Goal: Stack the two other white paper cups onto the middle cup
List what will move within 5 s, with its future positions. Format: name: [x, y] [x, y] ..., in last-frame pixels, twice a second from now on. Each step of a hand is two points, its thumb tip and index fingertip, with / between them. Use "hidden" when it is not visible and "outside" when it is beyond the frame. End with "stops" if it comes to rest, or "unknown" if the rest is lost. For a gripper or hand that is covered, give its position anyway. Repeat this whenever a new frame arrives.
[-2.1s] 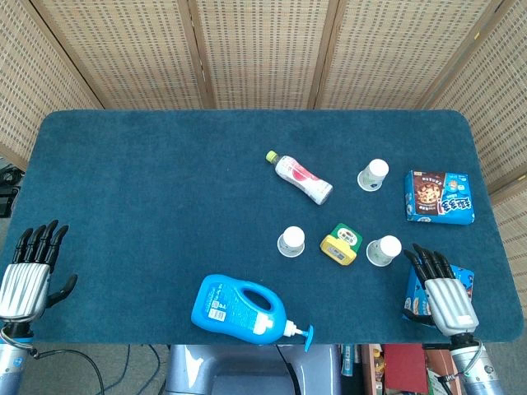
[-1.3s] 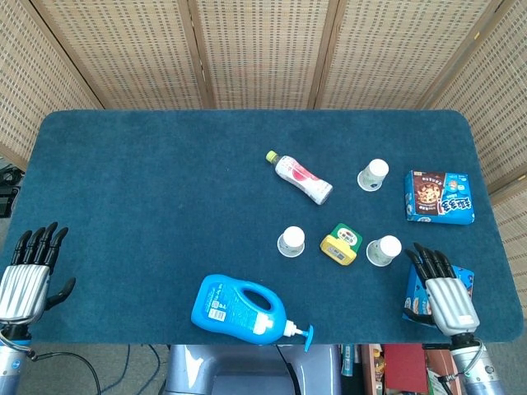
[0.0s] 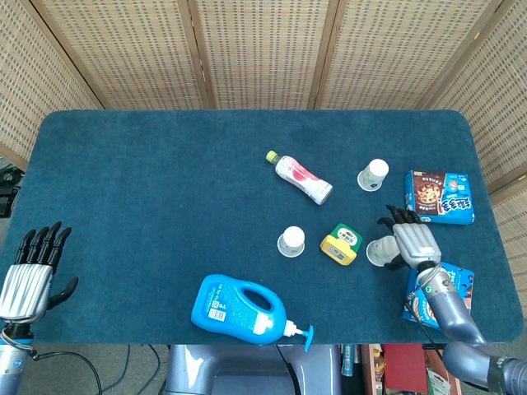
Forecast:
white paper cup: [384, 251] [384, 251] [384, 251] [375, 238] [352, 227] [324, 228] [305, 233] [298, 236] [291, 239] stops
right robot hand: [385, 265]/[378, 221] [390, 263]/[385, 227] [392, 262]/[389, 235] [384, 250]/[380, 222] [361, 241]/[356, 212] [334, 242]/[327, 213] [314, 245]/[308, 218] [308, 248]/[299, 217] [311, 247]/[295, 204] [331, 230]/[317, 186] [351, 212]/[344, 169]

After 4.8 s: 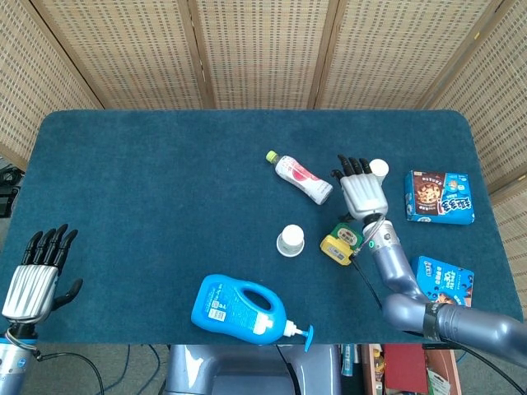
white paper cup: [373, 175] [373, 175] [373, 175] [373, 175] [373, 178] [370, 178] [364, 177] [356, 187] [335, 212] [314, 229] [299, 235]
left robot hand: [82, 280]/[77, 230] [79, 277]/[74, 228] [80, 277]/[74, 228] [81, 278]/[77, 229] [85, 279]/[82, 230] [86, 279]/[82, 230] [88, 280]/[85, 230] [92, 281]/[89, 232] stops
right robot hand: [341, 219]/[332, 174] [363, 203]/[358, 163] [369, 193]/[365, 154] [374, 190]/[371, 152] [375, 190]/[374, 161] [374, 189]/[373, 162] [372, 189]/[367, 161] [367, 201]/[358, 172] [347, 227]/[335, 197] [326, 244]/[311, 212] [312, 248]/[296, 217]

